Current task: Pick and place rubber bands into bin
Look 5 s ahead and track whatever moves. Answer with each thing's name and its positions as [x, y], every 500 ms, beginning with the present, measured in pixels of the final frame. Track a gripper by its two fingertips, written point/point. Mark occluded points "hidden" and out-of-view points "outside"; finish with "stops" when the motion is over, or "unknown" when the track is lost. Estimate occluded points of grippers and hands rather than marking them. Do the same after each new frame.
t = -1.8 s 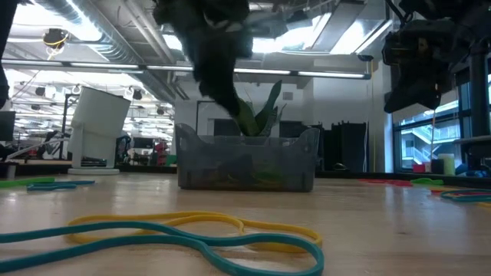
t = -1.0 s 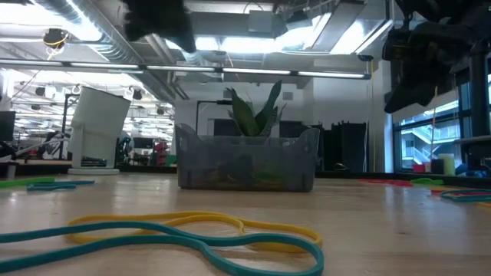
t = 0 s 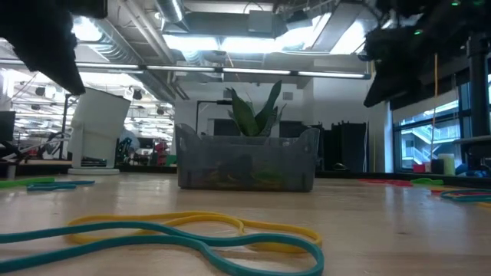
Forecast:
red rubber band: [396, 182] [396, 182] [396, 182] [396, 182] [397, 173] [391, 150] [349, 60] [285, 44] [253, 93] [246, 143] [247, 163]
robot's left gripper: [82, 93]/[82, 92] [101, 100]/[101, 100] [115, 93]/[115, 93] [113, 92]/[113, 92] [116, 89]/[116, 89] [124, 88]/[124, 88] [125, 89]/[125, 89] [126, 90]/[126, 90] stops
robot's right gripper: [365, 105]/[365, 105] [387, 153]/[391, 153] [389, 187]/[404, 184] [395, 191]/[396, 191] [390, 154]/[390, 154] [376, 120]/[376, 120] [340, 34]/[340, 34] [293, 8]/[293, 8] [260, 39]/[260, 39] [238, 115]/[238, 115] [235, 128]/[240, 130]

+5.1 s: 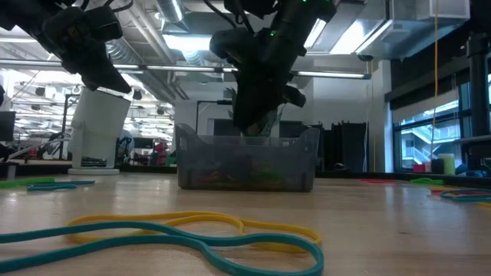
teal rubber band: [59, 186] [59, 186] [59, 186] [59, 186] [59, 185] [61, 182] [73, 162] [105, 112] [153, 67] [203, 31] [218, 84]
robot's left gripper: [129, 91]/[129, 91] [130, 90]/[130, 90] [143, 84]/[143, 84] [110, 133]/[111, 133] [92, 166]/[92, 170] [79, 191]/[78, 193] [102, 135]/[102, 135] [118, 79]/[118, 79] [161, 24]/[161, 24] [218, 4]/[218, 4] [250, 61]/[250, 61]
robot's right gripper: [235, 125]/[241, 128] [252, 85]/[258, 90] [335, 77]/[339, 84] [394, 84]/[396, 94] [398, 85]/[398, 94] [403, 90]/[402, 98] [415, 102]/[413, 108] [423, 109]/[420, 113] [408, 76]/[408, 77] [412, 65]/[411, 65] [413, 67]/[413, 67]

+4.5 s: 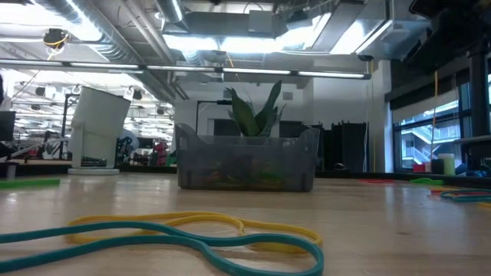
teal rubber band: [203, 31] [218, 84] [233, 138] [242, 171] stops
robot's left gripper: [218, 4]/[218, 4] [250, 61]/[250, 61] [256, 144]/[256, 144] [252, 163]/[257, 163] [270, 109]/[276, 107] [219, 48]/[219, 48] [160, 50]/[160, 50] [106, 103]/[106, 103] [91, 107]/[91, 107] [96, 103]/[96, 102] [100, 102]/[100, 102]
robot's right gripper: [412, 65]/[411, 65] [413, 67]/[413, 67] [419, 74]/[419, 74] [419, 73]/[419, 74] [420, 73]/[419, 73] [420, 74]/[420, 74] [419, 73]/[419, 74] [407, 104]/[407, 104] [454, 120]/[455, 120] outside outside

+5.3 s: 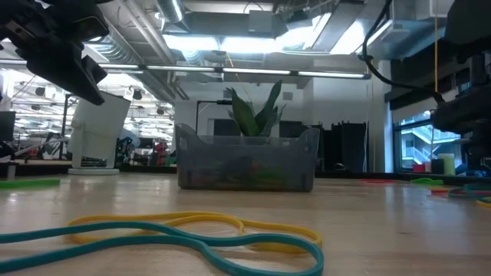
teal rubber band: [473, 192] [417, 151] [361, 111] [305, 71] [278, 130] [262, 162] [258, 168] [255, 169] stops
robot's left gripper: [101, 102]/[101, 102] [113, 102]/[113, 102] [114, 101]/[114, 101] [114, 101]/[114, 101] [114, 101]/[114, 101] [114, 101]/[114, 101] [113, 102]/[113, 101] [109, 102]/[109, 102] [119, 85]/[119, 85] [134, 68]/[134, 68] [87, 100]/[87, 100]
robot's right gripper: outside outside [407, 28]/[407, 28] [291, 17]/[291, 17] [257, 95]/[257, 95] [243, 153]/[244, 154] [243, 150]/[250, 152] [265, 93]/[270, 97] [361, 89]/[362, 89] [413, 150]/[413, 151] [417, 160]/[417, 160]

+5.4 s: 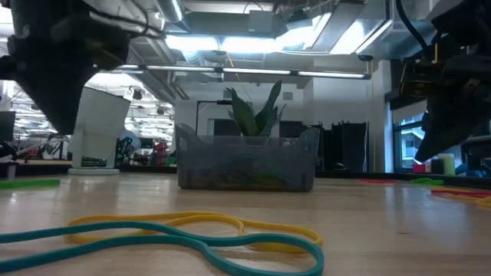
green rubber band: [28, 184] [28, 184] [28, 184] [28, 184] [49, 166] [103, 120] [192, 104] [241, 142] [245, 170] [245, 174] [245, 174]
robot's left gripper: [68, 134]/[68, 134] [34, 143]/[37, 143] [6, 160]/[20, 163] outside/[3, 195] [24, 159]/[24, 159] [95, 69]/[95, 69] [213, 47]/[213, 47] [241, 118]/[241, 118] [233, 162]/[234, 162] [241, 123]/[246, 120] [198, 80]/[198, 80]

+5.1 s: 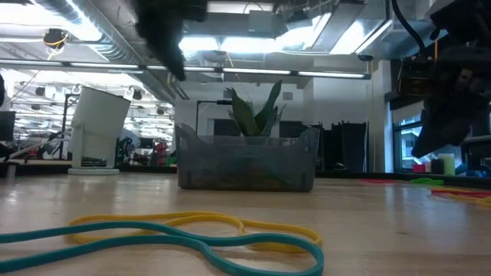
red rubber band: [377, 181] [377, 181] [377, 181] [377, 181] [377, 181] [377, 181] [375, 180] [368, 173] [369, 175] [372, 179] [374, 181]
robot's left gripper: [185, 80]/[185, 80] [127, 111]/[127, 111] [110, 117]/[110, 117] [114, 116]/[114, 116] stops
robot's right gripper: [415, 156]/[415, 156] [396, 138]/[396, 139] [357, 87]/[357, 87] [390, 120]/[392, 120] [397, 156]/[404, 154] [375, 180]/[384, 179] [379, 187]/[380, 187] [367, 169]/[367, 169] [356, 135]/[356, 135] [363, 159]/[369, 160] [368, 182]/[380, 181]

